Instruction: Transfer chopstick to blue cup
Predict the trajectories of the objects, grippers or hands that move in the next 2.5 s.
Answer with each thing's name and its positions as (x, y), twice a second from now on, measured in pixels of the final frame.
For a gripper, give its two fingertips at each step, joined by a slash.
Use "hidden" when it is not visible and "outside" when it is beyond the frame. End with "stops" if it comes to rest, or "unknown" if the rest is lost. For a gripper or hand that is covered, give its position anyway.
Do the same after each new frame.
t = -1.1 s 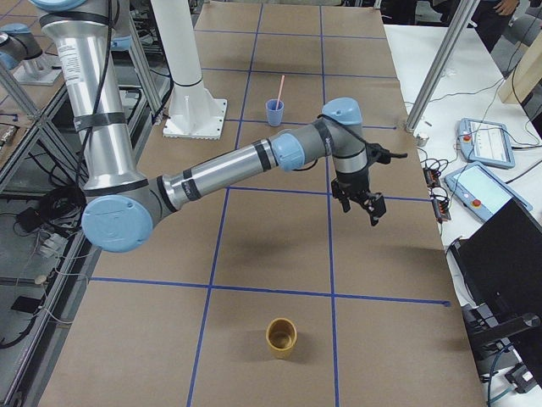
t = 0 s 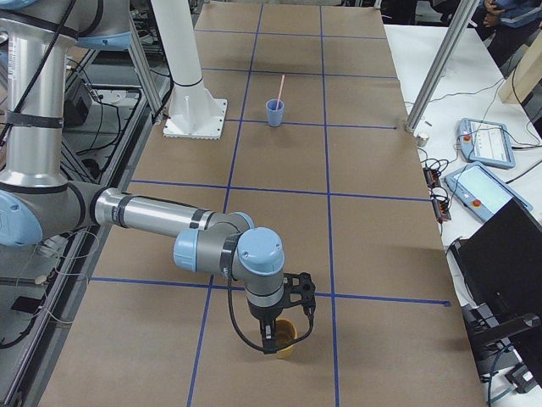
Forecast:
robot's right gripper: (268, 311)/(271, 347) (277, 291)/(274, 324) (282, 280)/(278, 311) stops

